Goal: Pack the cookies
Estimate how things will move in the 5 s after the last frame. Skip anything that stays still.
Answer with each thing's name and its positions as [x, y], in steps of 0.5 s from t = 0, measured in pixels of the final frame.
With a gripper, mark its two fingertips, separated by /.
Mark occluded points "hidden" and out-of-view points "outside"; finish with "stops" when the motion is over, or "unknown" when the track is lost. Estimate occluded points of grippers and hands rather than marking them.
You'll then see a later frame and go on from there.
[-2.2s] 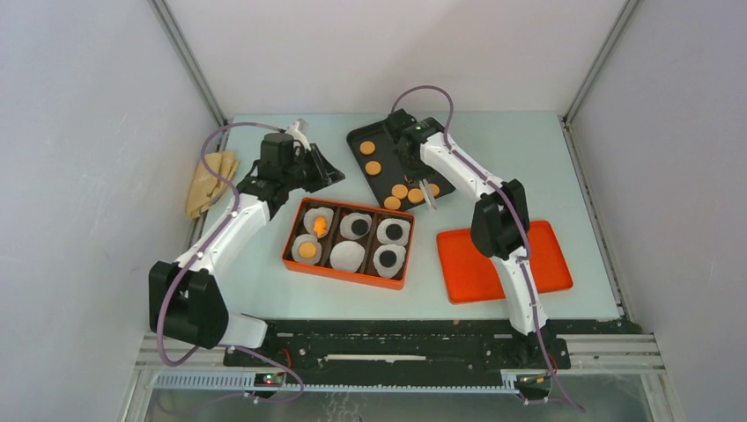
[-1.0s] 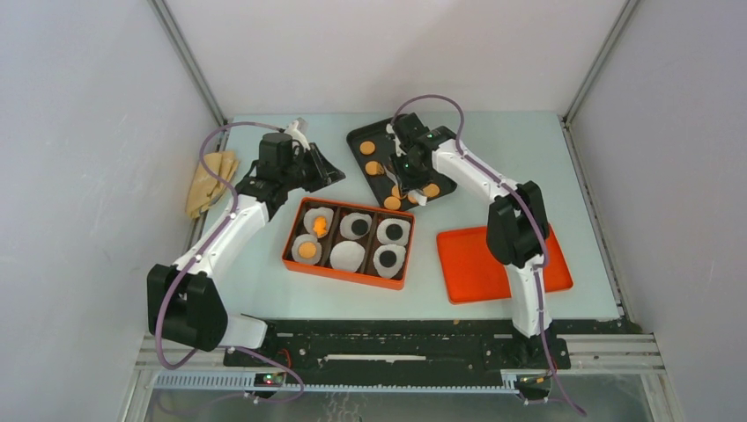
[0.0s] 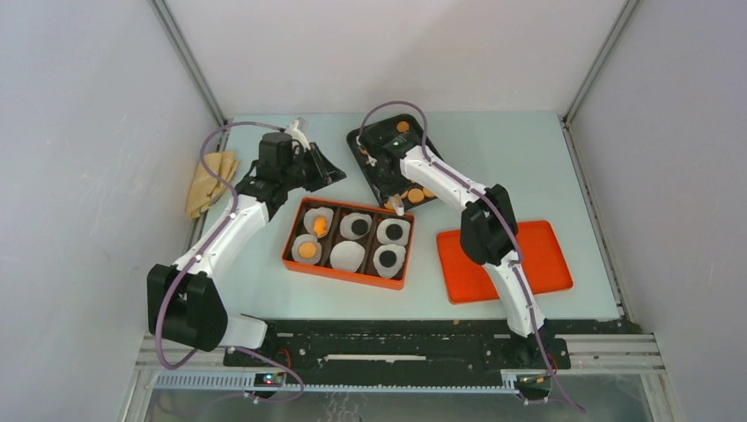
metal tongs: [381, 176] [392, 183] [393, 206] [385, 249] [381, 272] [380, 272] [384, 265] [423, 218] [452, 167] [473, 159] [486, 170]
round orange cookie: hidden hidden [354, 192] [351, 227] [348, 251] [348, 252] [345, 257] stops
robot's right gripper: [386, 201]/[399, 194] [393, 195]/[401, 191] [411, 200]/[420, 195] [390, 281]/[397, 272] [388, 285]/[395, 276] [387, 284]/[396, 275] [391, 279]/[394, 275] [412, 240]/[416, 238] [465, 157]/[469, 157] [470, 181]/[478, 181] [478, 192]/[495, 193]

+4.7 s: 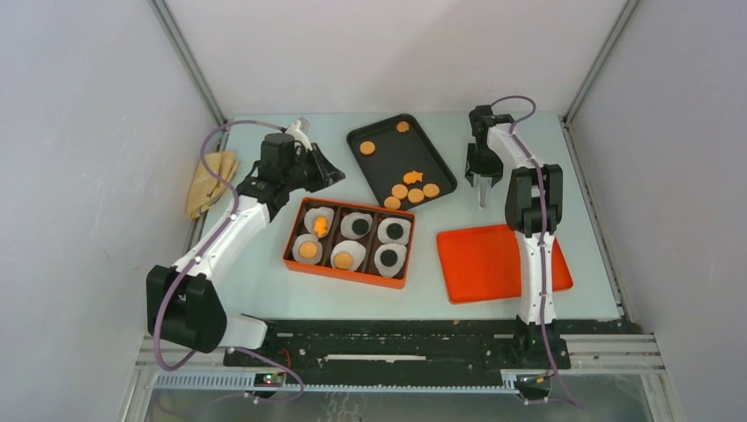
orange lid: [504, 261] [504, 261] [506, 261] [511, 260] [511, 260] [511, 260] [493, 246] [479, 233] stops
robot's left gripper: [342, 175]/[344, 175] [349, 178]/[351, 178] [361, 181]/[363, 181] [363, 189]/[364, 189] [368, 195]/[370, 195] [368, 193]/[369, 193] [366, 194]/[368, 194] stops
robot's right gripper: [474, 185]/[491, 186] [493, 191]/[510, 193] [526, 232]/[543, 236] [541, 230]/[558, 235] [561, 243]/[577, 250] [555, 249]/[562, 251] [497, 215]/[504, 216] [468, 205]/[478, 206] [475, 207]/[489, 208] [511, 207]/[526, 210] [528, 215]/[540, 219]

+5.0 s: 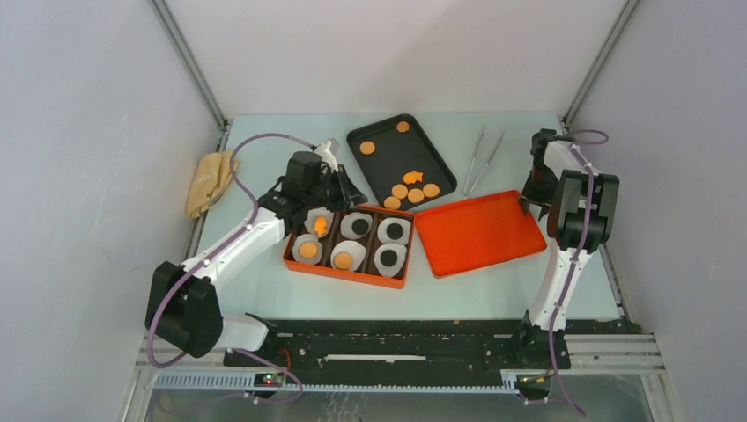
orange lid: [480, 233] [478, 228] [480, 225] [476, 212] [471, 227] [470, 228] [470, 228] [471, 228] [469, 224] [462, 224] [461, 217]
robot's left gripper: [365, 199]/[367, 199] [365, 199]/[367, 199] [368, 201]/[369, 201] [385, 170]/[395, 169] [431, 153]/[442, 153] [418, 189]/[423, 188] [376, 188]/[382, 188] [363, 190]/[369, 190] [378, 191]/[389, 190] [403, 212]/[413, 210] [417, 212]/[419, 211]
robot's right gripper: [528, 215]/[540, 219] [527, 217]/[532, 219] [534, 214]/[537, 215] [524, 176]/[525, 176] [512, 168]/[512, 168] [465, 208]/[470, 209] [423, 256]/[430, 255] [420, 253]/[420, 253] [428, 250]/[428, 250] [422, 257]/[422, 257] [420, 256]/[420, 256]

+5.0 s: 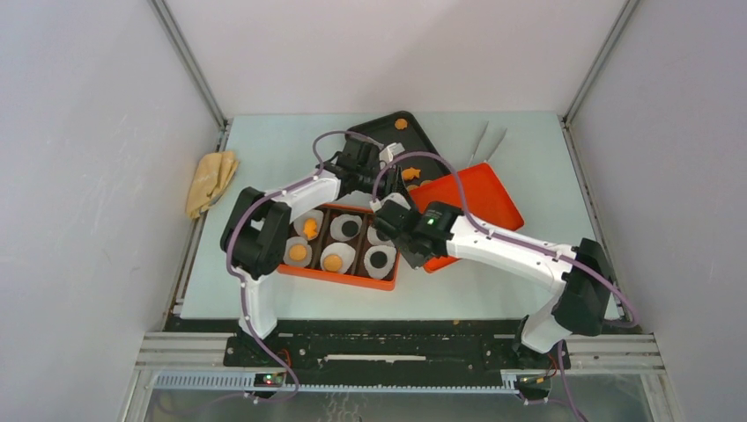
orange lid: [462, 217] [447, 217] [439, 202] [434, 193] [442, 183] [444, 173] [428, 160] [351, 211] [339, 212] [329, 219] [321, 207]
robot's left gripper: [416, 212]/[419, 211] [410, 214]/[413, 213] [406, 201]/[409, 201] [398, 194]/[402, 194] [399, 177]/[415, 174] [317, 110]/[317, 110] [287, 157]/[289, 157] [286, 162]/[286, 162] [281, 179]/[281, 179] [284, 197]/[286, 196] [285, 197]/[285, 197]
robot's right gripper: [420, 256]/[420, 256] [408, 251]/[417, 242] [411, 255]/[420, 248] [418, 235]/[419, 235] [427, 230]/[430, 229] [432, 227]/[435, 226] [438, 195]/[440, 195] [384, 232]/[385, 233] [371, 230]/[371, 231] [361, 238]/[362, 239] [357, 222]/[357, 223]

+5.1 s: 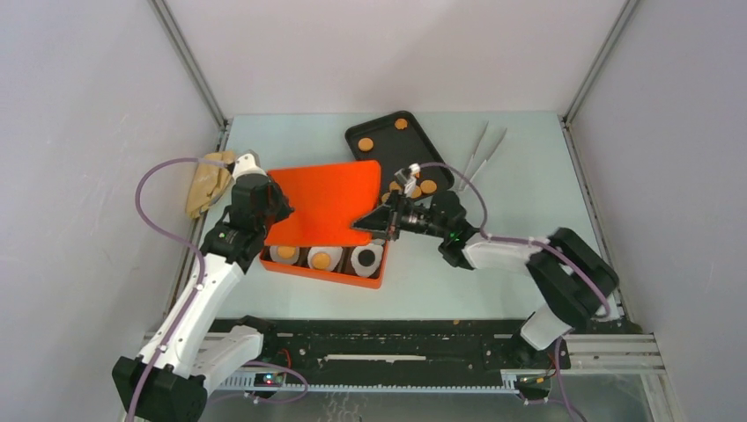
orange box with paper cups: [327, 242] [329, 243] [337, 243] [348, 244] [355, 244] [366, 242] [366, 242] [366, 242] [373, 242] [387, 244] [390, 244]
orange lid: [320, 205] [318, 225] [336, 233] [349, 237] [356, 237] [367, 238] [368, 239] [368, 239] [373, 239] [387, 240] [390, 241]
robot's left gripper: [285, 197]/[285, 197] [281, 198]/[281, 198] [289, 206]/[289, 206] [298, 218]/[298, 218] [316, 223]/[316, 223] [330, 217]/[330, 217] [338, 212]/[338, 212] [300, 214]/[300, 214] [307, 235]/[307, 235] [323, 235]/[323, 235] [327, 235]/[327, 235]
robot's right gripper: [351, 226]/[351, 227] [347, 237]/[347, 238] [377, 253]/[378, 255] [393, 258]/[394, 260] [401, 259]/[402, 261] [415, 253]/[426, 265] [449, 274]/[449, 274] [439, 248]/[439, 248] [433, 253]/[433, 253] [453, 235]/[453, 235] [433, 250]/[433, 250]

